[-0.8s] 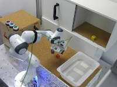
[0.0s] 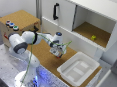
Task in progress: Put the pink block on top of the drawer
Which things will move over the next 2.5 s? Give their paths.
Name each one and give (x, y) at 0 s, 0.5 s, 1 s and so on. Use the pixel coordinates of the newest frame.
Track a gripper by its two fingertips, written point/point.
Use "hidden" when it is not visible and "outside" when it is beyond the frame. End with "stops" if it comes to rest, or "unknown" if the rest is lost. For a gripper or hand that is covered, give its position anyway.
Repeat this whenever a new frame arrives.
pink block: (58, 56) (58, 56) (58, 56) (58, 56) (58, 56) (57, 51)
gripper: (61, 54)/(56, 51) (61, 54)/(56, 51) (61, 55)/(56, 52) (60, 55)/(57, 53) (59, 55)/(57, 54) (58, 49)/(56, 48)

